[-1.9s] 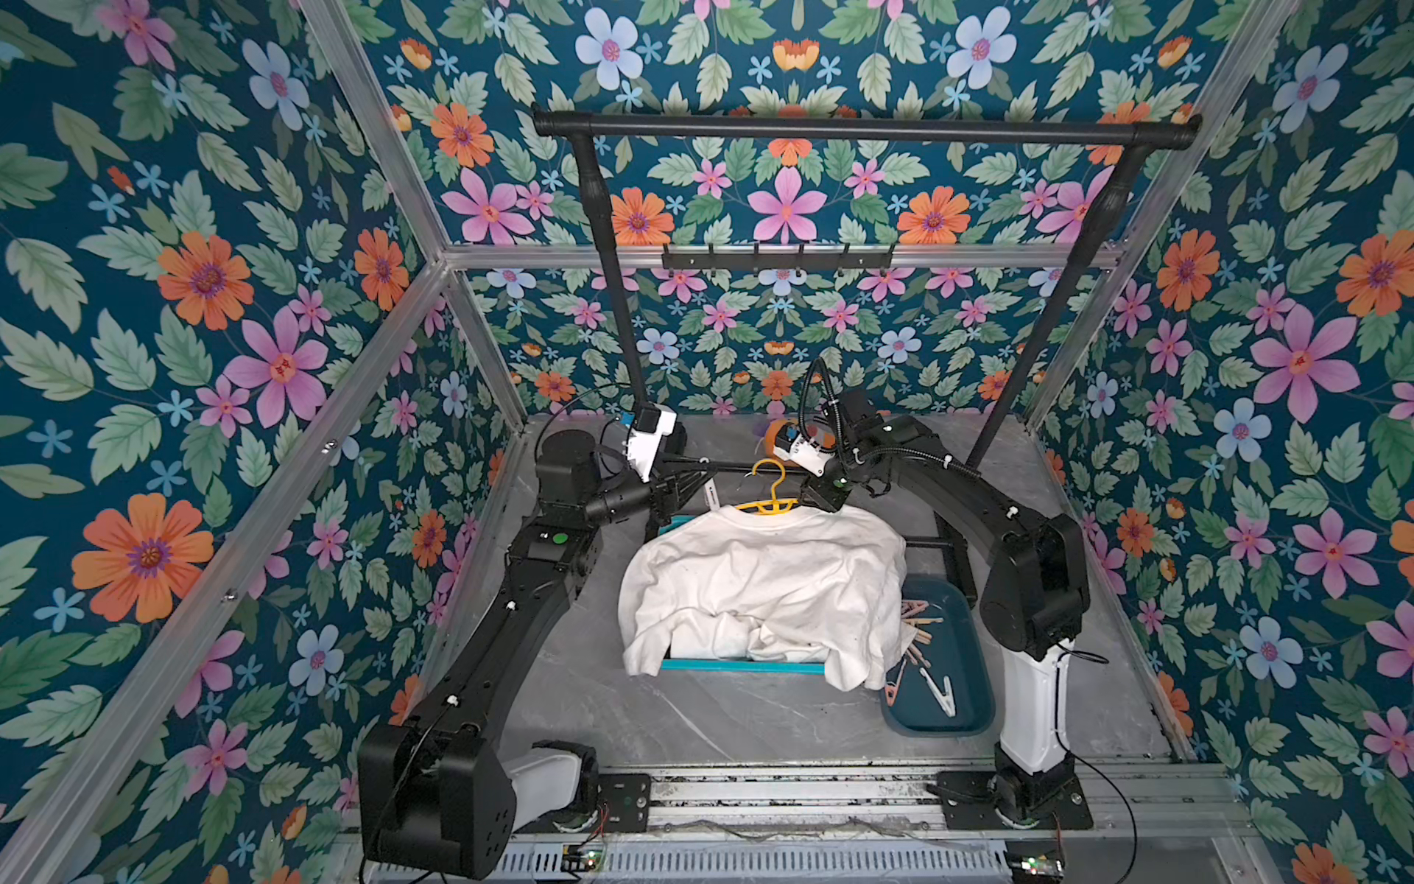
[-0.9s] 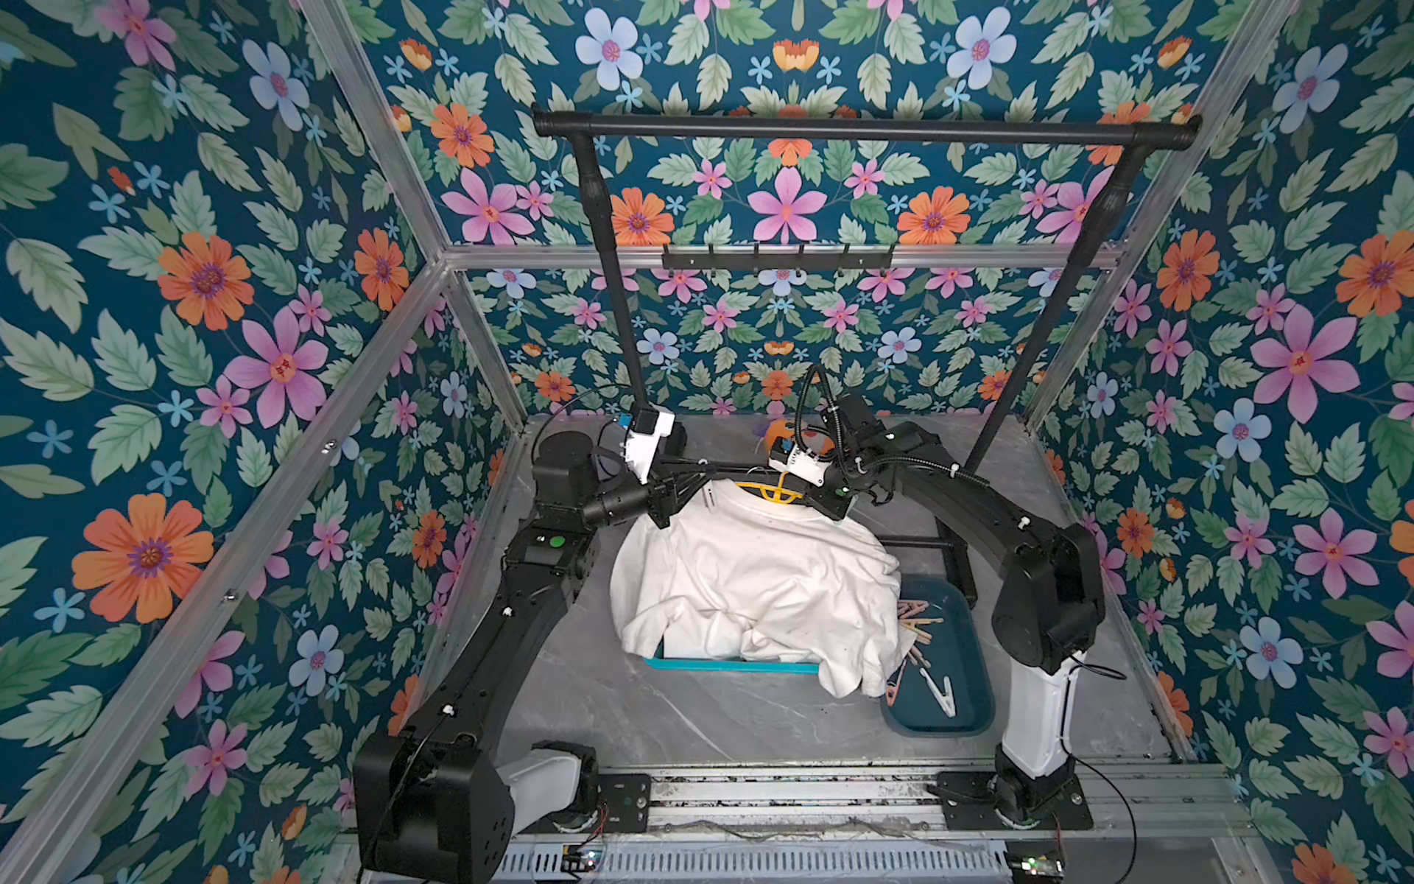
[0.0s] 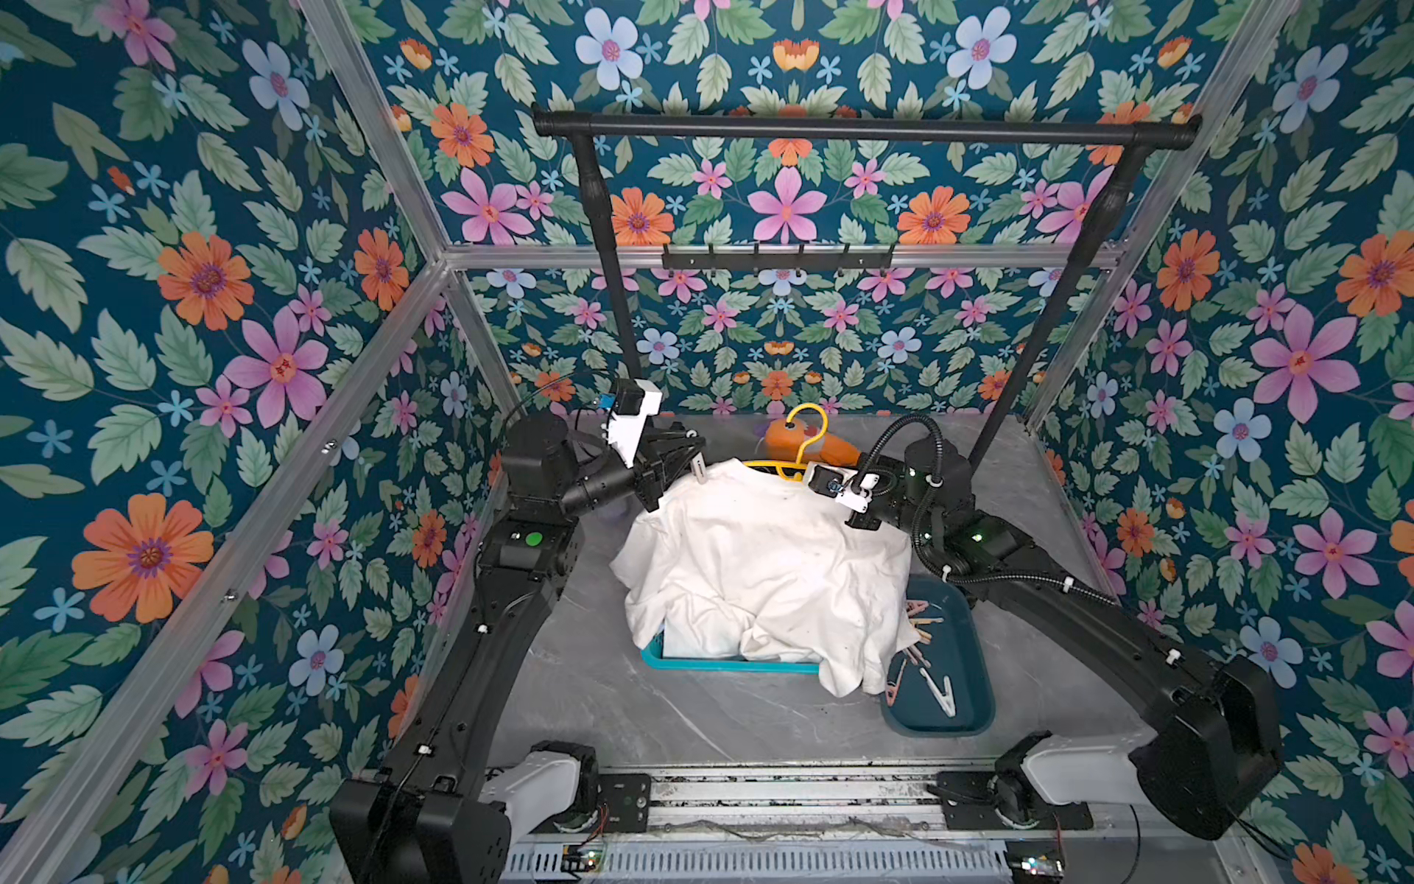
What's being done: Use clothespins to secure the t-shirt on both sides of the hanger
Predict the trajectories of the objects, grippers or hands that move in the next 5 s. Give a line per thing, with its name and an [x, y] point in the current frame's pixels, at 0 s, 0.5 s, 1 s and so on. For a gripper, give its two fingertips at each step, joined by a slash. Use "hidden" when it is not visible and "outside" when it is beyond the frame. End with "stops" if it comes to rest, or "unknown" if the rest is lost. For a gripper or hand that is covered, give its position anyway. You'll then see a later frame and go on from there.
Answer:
white t-shirt: [764, 570] [764, 570] [764, 570] [764, 570] [763, 565] [762, 557] [766, 550] [772, 548] stops
yellow hanger: [784, 462] [787, 462] [789, 462] [789, 460] [791, 453] [787, 441] stops
pale grey clothespin: [698, 466] [705, 464] [700, 466] [700, 474] [697, 450] [691, 430] [688, 413] [692, 407] stops
robot's left gripper: [701, 436]/[705, 441] [710, 431]/[713, 437] [704, 433]/[707, 440] [704, 446]/[706, 452] [698, 441]/[707, 459] [656, 415]/[694, 459] [761, 472]/[779, 475] [759, 454]/[773, 438] [768, 434]/[777, 417] [770, 428]/[775, 416] [773, 422]/[774, 420]
robot's right gripper: [822, 471]/[822, 469] [820, 469]/[821, 466] [824, 469]/[825, 467] [826, 465]/[827, 463] [828, 464]/[829, 461] [827, 454]/[828, 451] [821, 443]/[822, 440] [829, 444]/[831, 442] stops

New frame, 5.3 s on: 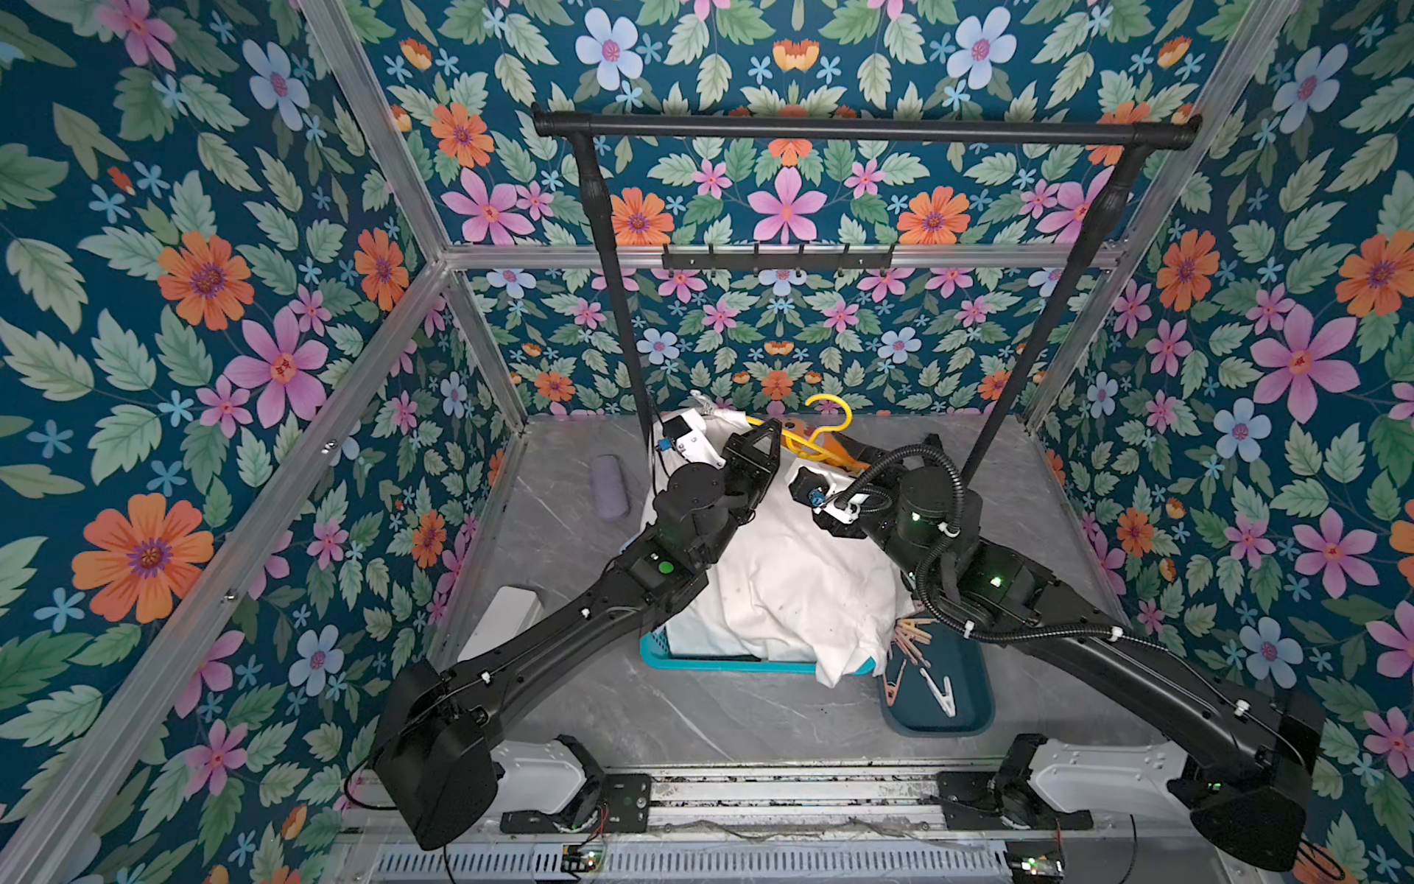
white t-shirt: [780, 544] [778, 532] [778, 526] [783, 522] [788, 518] [796, 492] [842, 437] [945, 382] [1002, 359] [995, 364] [984, 385]
yellow hanger: [795, 442] [788, 439] [798, 442] [805, 436] [810, 428] [837, 395] [929, 307] [1081, 213] [1133, 186] [1113, 201] [1096, 249]
pale grey clothespin: [703, 407] [701, 379] [725, 360] [730, 351] [733, 344] [757, 290] [861, 170] [1034, 64] [1091, 41] [1079, 66] [1081, 101]
mint green clothespin: hidden hidden [864, 524] [875, 526] [879, 528] [908, 502] [973, 446] [1090, 366] [1135, 333] [1114, 334] [1083, 384]
robot's left gripper: [775, 425]/[775, 423] [765, 408]/[767, 406] [785, 410]/[787, 409] [793, 407]/[794, 406] [800, 400]/[800, 399] [786, 389]/[795, 376] [753, 395]/[770, 397] [752, 407]/[772, 405] [769, 459]/[798, 453] [804, 489]/[830, 487] [867, 479]/[889, 480]
robot's right gripper: [806, 475]/[830, 437] [855, 489]/[886, 438] [858, 462]/[860, 455] [849, 473]/[849, 472] [829, 482]/[827, 481] [849, 453]/[848, 453] [911, 364]/[909, 365] [1059, 269]/[1056, 272] [1130, 207]/[1126, 210] [1077, 257]/[1074, 260] [1079, 295]/[1077, 297]

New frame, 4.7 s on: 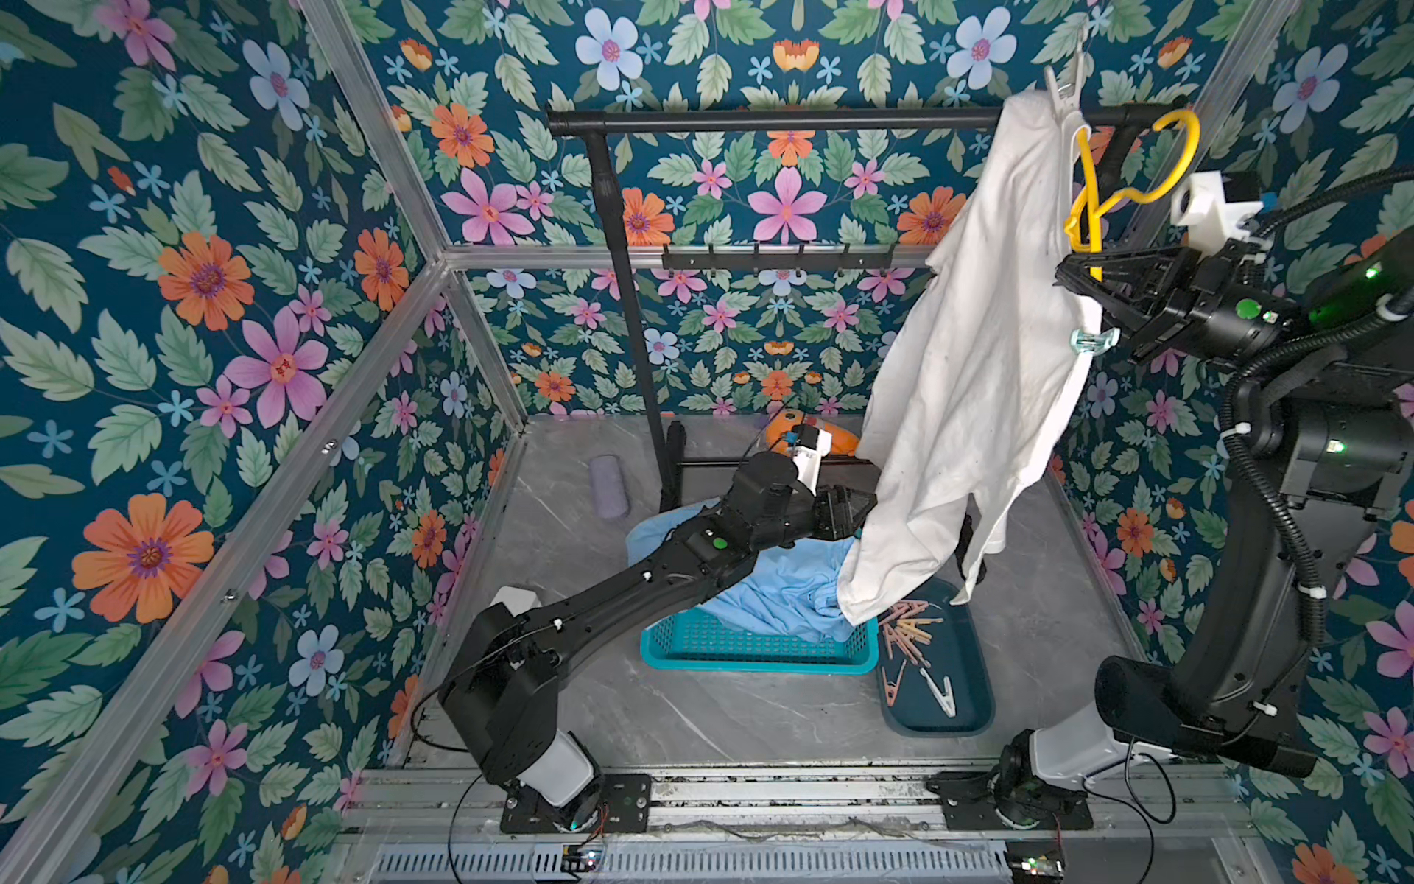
white t-shirt: [979, 371] [988, 393] [991, 401] [988, 414] [981, 429] [974, 422] [979, 393] [974, 391] [975, 383] [979, 365] [983, 371]
yellow hanger: [1094, 214] [1098, 272] [1087, 266] [1077, 260] [1068, 254] [1063, 228] [1074, 192] [1074, 188] [1080, 178] [1078, 175] [1067, 190]
pale grey clothespin: [1065, 84] [1091, 113] [1058, 113] [1043, 136] [1040, 175] [1034, 179] [1038, 141] [1043, 141] [1054, 130] [1052, 126] [1038, 146]
mint green clothespin: [1094, 340] [1076, 413] [1084, 410] [1079, 388] [1066, 352] [1060, 305] [1069, 267] [1072, 259] [1074, 250] [1067, 250] [1063, 261]
robot's left gripper: [847, 496]/[871, 497] [868, 470]/[888, 470] [863, 461]/[886, 462] [853, 470]/[876, 471] [843, 466]/[866, 467] [833, 466]/[856, 467] [828, 468]/[851, 468] [828, 469]/[851, 470] [829, 471]/[851, 471] [829, 473]/[850, 473] [854, 417]/[883, 420]
robot's right gripper: [1066, 265]/[1065, 267] [1063, 325]/[1061, 327] [1067, 287]/[1065, 289] [1044, 356]/[1041, 358] [1042, 316]/[1040, 319] [1046, 255]/[1044, 258] [1054, 219]/[1051, 223] [1054, 213]/[1052, 217] [1063, 200]/[1060, 204] [1056, 202]/[1054, 206] [1048, 216]/[1046, 219]

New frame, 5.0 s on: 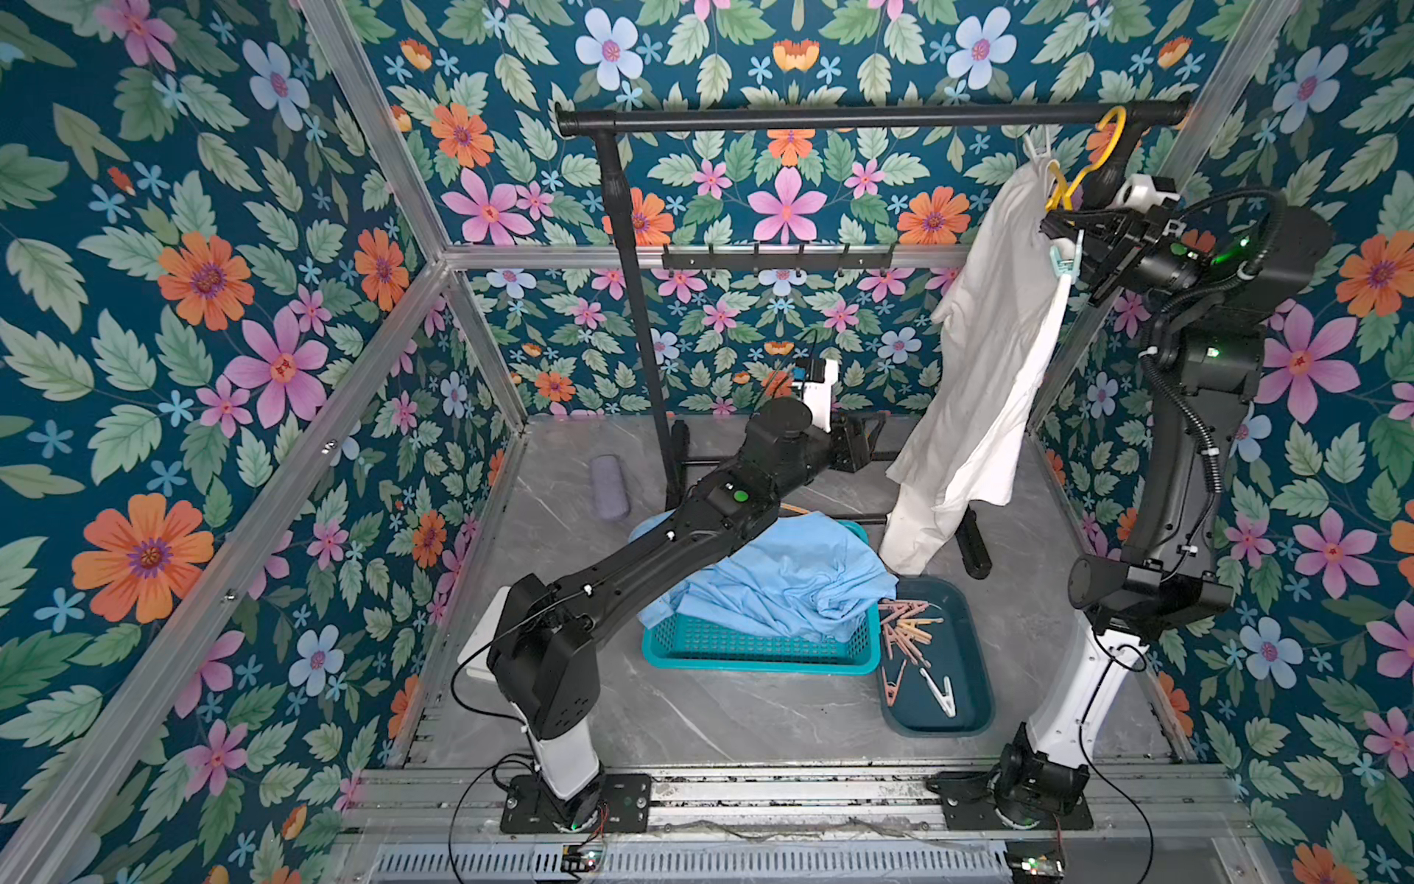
white t-shirt: [983, 371] [992, 357] [994, 362] [996, 361] [995, 355] [987, 339] [973, 342] [972, 345] [960, 349] stops
yellow hanger: [1067, 190] [1076, 186] [1080, 189] [1080, 188] [1077, 188] [1053, 200] [1051, 199] [1046, 193] [1035, 186] [1028, 181] [1023, 177]
pale grey clothespin: [1038, 146] [1038, 113] [1042, 117] [1053, 119] [1054, 119] [1010, 110] [1009, 108] [1006, 117] [997, 115] stops
mint green clothespin: [1063, 261] [1081, 276] [1078, 291] [1069, 289] [1064, 289] [1077, 300] [1078, 301] [1055, 286] [1039, 273] [1024, 264] [1014, 259]
robot's left gripper: [854, 417]/[883, 420] [948, 307]/[983, 318] [1010, 369]/[1064, 402] [972, 367]/[1027, 389] [1021, 375]/[1069, 395] [1049, 375]/[1053, 376] [1051, 375]/[1057, 377] [1037, 357]/[1042, 359] [1025, 339]/[1030, 341] [1011, 328]/[1015, 330] [1002, 322]/[1007, 323]
robot's right gripper: [1048, 216]/[1046, 219] [1056, 221]/[1053, 225] [1060, 228]/[1058, 231] [1056, 226]/[1054, 229] [1053, 226]/[1051, 229] [1034, 239]/[1032, 243] [1035, 241]/[1034, 244] [1029, 229]/[1028, 232] [1020, 216]/[1018, 219] [1010, 210]/[1008, 213] [1007, 205]/[1005, 208]

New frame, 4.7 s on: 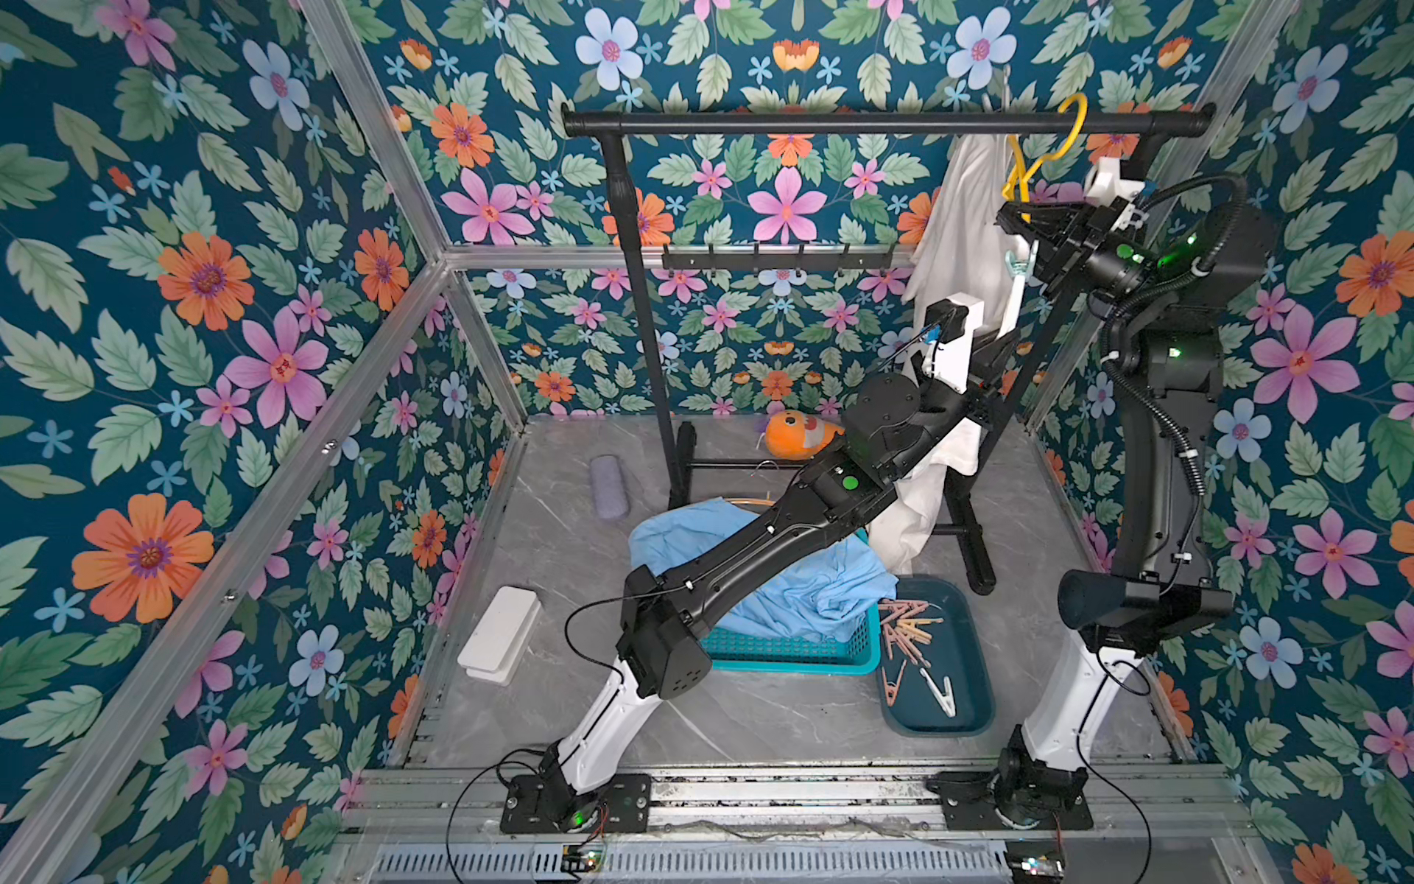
white t-shirt: [952, 347] [948, 344] [946, 342] [946, 340] [946, 347] [954, 349] [971, 373] [990, 392] [1002, 365] [1003, 368] [983, 392]
yellow hanger: [1025, 179] [1021, 176] [1020, 173] [1023, 168] [1012, 172] [1035, 181] [1054, 195] [1068, 206] stops
pale grey clothespin: [992, 117] [992, 117] [995, 117] [1001, 117] [992, 135] [1013, 133] hidden hidden [1037, 165] [1041, 165] [1063, 167]
mint green clothespin: [1019, 261] [1012, 258] [1008, 252] [1010, 241] [1005, 228] [1026, 243] [1033, 250] [1042, 253] [1074, 257] [1076, 258] [1048, 252]
black clothes rack: [881, 343] [881, 340] [884, 337] [890, 334] [895, 334] [903, 337] stops
robot's left gripper: [1008, 325]/[1013, 327] [997, 321]/[1001, 322] [998, 316]/[1002, 317] [987, 302]/[992, 303] [982, 293]/[986, 293] [997, 307]/[1000, 308] [1001, 314]/[1036, 324] [1015, 338]/[1077, 372] [986, 364]/[1052, 408] [855, 402]/[917, 437] [760, 461]/[810, 476]
robot's right gripper: [1009, 207]/[1007, 210] [1002, 205]/[1000, 207] [1002, 200]/[1000, 203] [1006, 191]/[1005, 194] [1015, 182]/[1008, 194] [1033, 177]/[1021, 198] [1087, 182]/[1072, 215] [1097, 191]/[1079, 236] [1125, 221]/[1115, 277] [1112, 366]/[1135, 396] [1071, 508]/[1101, 537]

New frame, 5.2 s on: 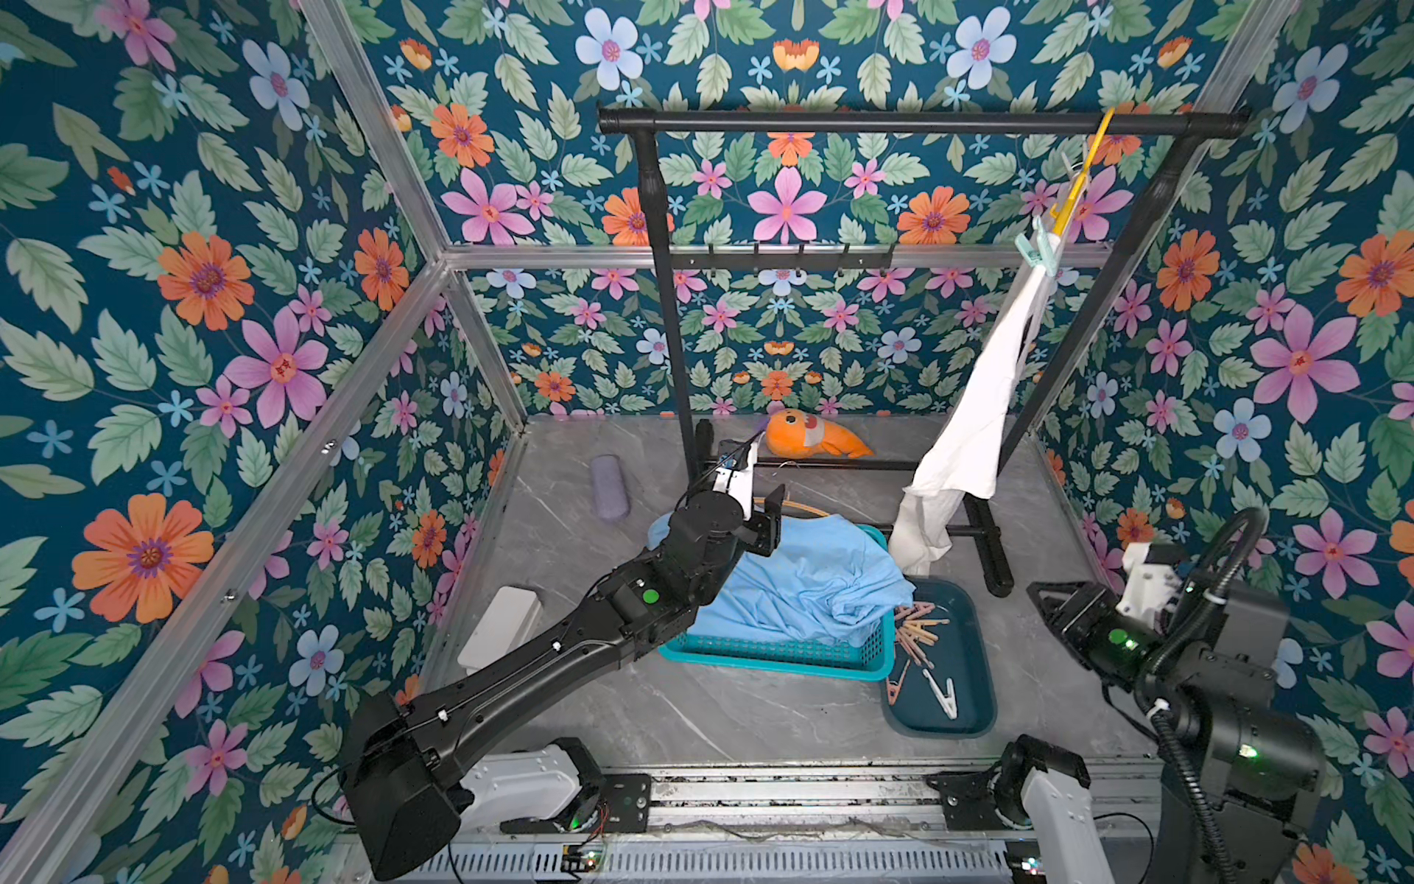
white clothespin: [943, 696] [943, 696] [943, 696] [942, 696] [940, 700] [942, 704] [929, 678] [904, 612] [879, 546] [869, 528] [867, 528]
robot's left gripper: [747, 481]/[786, 490] [749, 502]/[783, 510] [747, 509]/[780, 516] [744, 509]/[777, 515] [743, 511]/[775, 517] [743, 513]/[775, 518] [745, 510]/[776, 515] [806, 503]/[843, 523] [853, 525]/[871, 561] [868, 535]/[876, 562] [876, 548]/[877, 553]
robot's right gripper: [1031, 580]/[1042, 593] [938, 658]/[950, 667] [930, 660]/[943, 668] [924, 673]/[939, 680] [922, 668]/[939, 676] [919, 674]/[935, 680] [929, 672]/[930, 672] [926, 586]/[927, 586] [888, 510]/[888, 510] [875, 517]/[875, 516] [869, 519]/[869, 518]

